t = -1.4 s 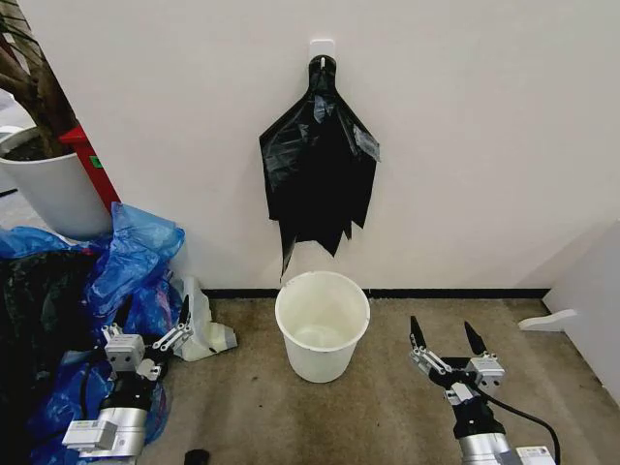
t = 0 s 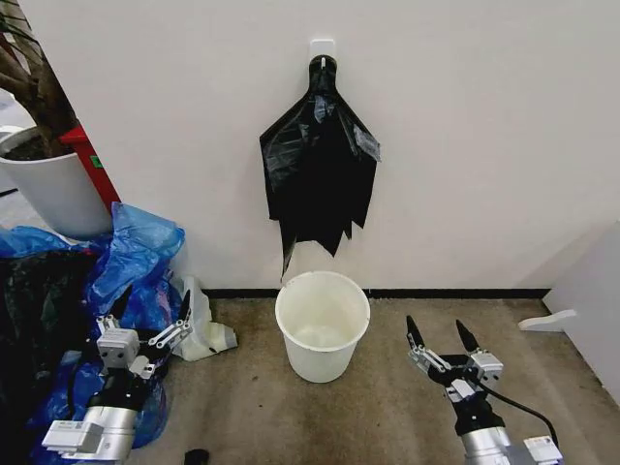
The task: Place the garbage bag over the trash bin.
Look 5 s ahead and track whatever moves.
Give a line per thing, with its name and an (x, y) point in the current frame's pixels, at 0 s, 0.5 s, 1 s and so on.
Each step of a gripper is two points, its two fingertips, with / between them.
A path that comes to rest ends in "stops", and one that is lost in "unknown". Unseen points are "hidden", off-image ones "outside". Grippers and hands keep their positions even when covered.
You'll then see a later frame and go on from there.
black garbage bag: (318, 169) (318, 169) (318, 169) (317, 169) (317, 169) (317, 169) (317, 169) (317, 169) (317, 170) (316, 171) (307, 180)
robot's left gripper: (130, 289)/(185, 293) (130, 291)/(185, 294) (140, 274)/(193, 278) (144, 270)/(196, 276) (142, 269)/(194, 276) (140, 270)/(193, 276) (140, 269)/(192, 274) (140, 269)/(192, 275) (141, 269)/(193, 274) (142, 271)/(193, 276) (143, 274)/(194, 279)
robot's right gripper: (452, 319)/(411, 319) (451, 311)/(410, 310) (441, 280)/(409, 272) (354, 242)/(340, 223) (317, 191)/(308, 160) (330, 144)/(324, 105) (337, 132)/(331, 93) (338, 122)/(331, 82) (326, 114)/(322, 90) (327, 103)/(326, 99) (306, 136)/(306, 136)

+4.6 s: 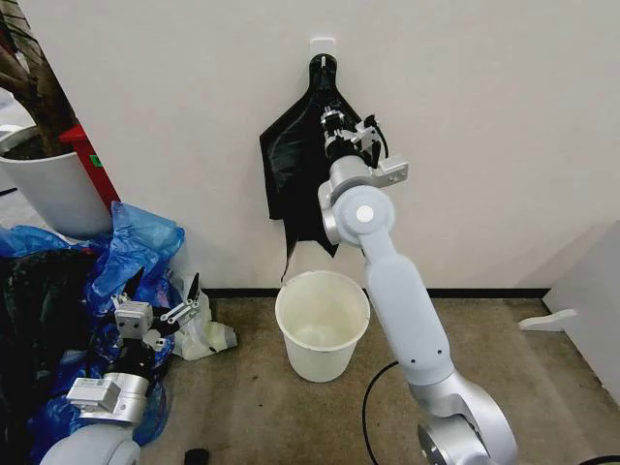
black garbage bag: (316, 171) (304, 182) (293, 187) (295, 194) (304, 189) (316, 176) stops
robot's left gripper: (142, 271)/(193, 276) (143, 274)/(194, 279) (146, 273)/(196, 278) (147, 271)/(197, 276) (152, 271)/(201, 277) (151, 268)/(201, 274) (203, 233)/(247, 245) (262, 164)/(306, 179) (276, 167)/(319, 181) (283, 154)/(324, 169) (271, 160)/(292, 167)
robot's right gripper: (324, 106)/(324, 104) (306, 136)/(306, 136) (283, 216)/(283, 216) (286, 261)/(286, 261) (298, 251)/(298, 250) (316, 225)/(316, 225) (327, 221)/(327, 220) (325, 234)/(325, 234) (318, 229)/(318, 229) (322, 227)/(322, 227) (332, 227)/(332, 227)

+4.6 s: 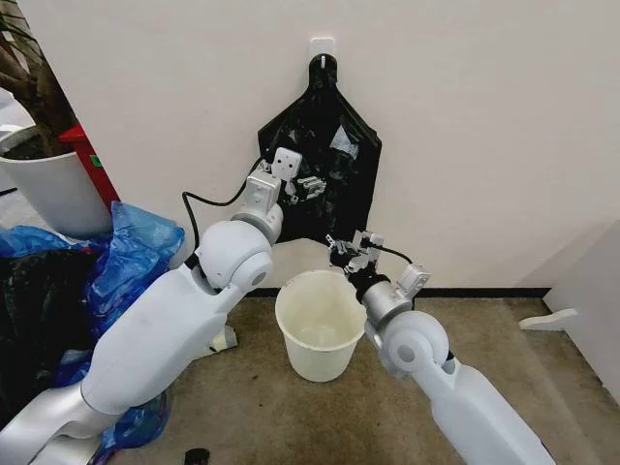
black garbage bag: (320, 174) (319, 174) (319, 175) (318, 177) (318, 178) (319, 178) (316, 178) (313, 178) (308, 182) (297, 200) (306, 209)
robot's left gripper: (281, 153)/(319, 167) (267, 161)/(282, 165) (272, 157)/(273, 157) (277, 152)/(278, 152) (278, 152)/(278, 152) (278, 152)/(278, 152) (273, 146)/(273, 146) (266, 141)/(266, 141) (256, 142)/(256, 142) (234, 195)/(234, 195) (248, 174)/(249, 174)
robot's right gripper: (324, 227)/(324, 227) (333, 227)/(333, 227) (336, 226)/(335, 226) (346, 227)/(330, 224) (372, 175)/(338, 162) (344, 160)/(309, 143) (346, 156)/(323, 145) (341, 155)/(338, 153) (349, 161)/(348, 160) (353, 223)/(353, 223) (368, 199)/(368, 199)

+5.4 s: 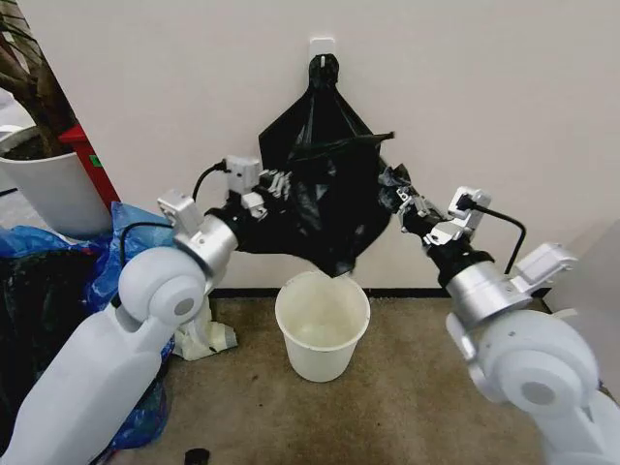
black garbage bag: (320, 207) (327, 227) (335, 248) (332, 267) (323, 284) (322, 296) (323, 315) (323, 335) stops
robot's left gripper: (298, 157)/(298, 157) (301, 168)/(301, 168) (313, 208)/(313, 208) (301, 218)/(301, 218) (268, 265)/(269, 265) (285, 280)/(285, 280) (266, 305)/(266, 305) (255, 329)/(255, 329) (265, 335)/(265, 335) (265, 328)/(265, 328) (263, 319)/(263, 319)
robot's right gripper: (396, 178)/(396, 178) (399, 185)/(399, 185) (396, 213)/(396, 213) (389, 239)/(389, 239) (372, 267)/(372, 267) (377, 277)/(377, 277) (379, 308)/(379, 308) (395, 344)/(395, 344) (398, 357)/(398, 357) (395, 341)/(393, 341) (404, 336)/(378, 338)

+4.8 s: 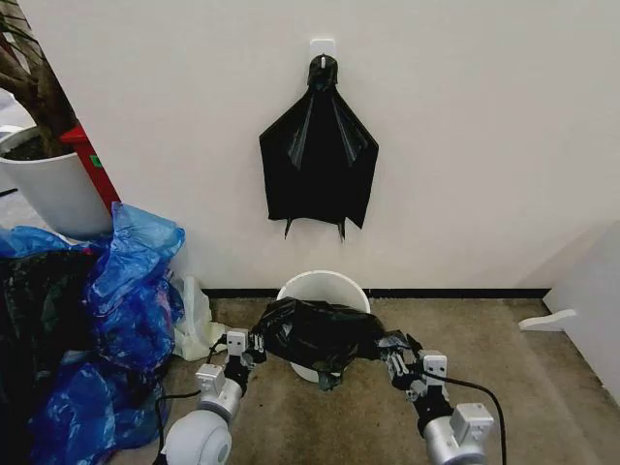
robot's right gripper: (403, 336)/(387, 335) (399, 359)/(364, 353) (393, 366)/(362, 351) (393, 365)/(357, 358) (383, 380)/(349, 374) (410, 333)/(374, 326) (421, 297)/(383, 291) (430, 386)/(393, 385) (416, 406)/(388, 427) (396, 370)/(369, 393) (394, 366)/(364, 389)

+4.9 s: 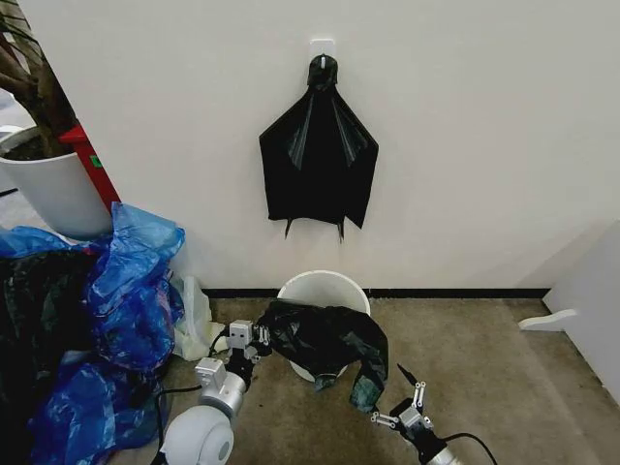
black garbage bag: (328, 342) (328, 340) (329, 334) (331, 329) (328, 334) (327, 340) (328, 336) (330, 330) (331, 325) (326, 325) (322, 325)
robot's left gripper: (267, 313)/(267, 313) (268, 313)/(269, 313) (269, 313)/(269, 313) (266, 309)/(266, 309) (263, 311)/(263, 312) (256, 330)/(257, 330) (266, 316)/(266, 317) (261, 304)/(261, 304) (264, 296)/(264, 296) (257, 292)/(258, 292) (251, 306)/(251, 306)
robot's right gripper: (393, 369)/(364, 392) (379, 357)/(356, 380) (376, 360)/(367, 368) (389, 344)/(389, 344) (385, 348)/(384, 348) (384, 367)/(384, 367) (397, 342)/(397, 342) (399, 331)/(399, 331) (392, 320)/(392, 320) (395, 335)/(383, 340) (403, 337)/(374, 346)

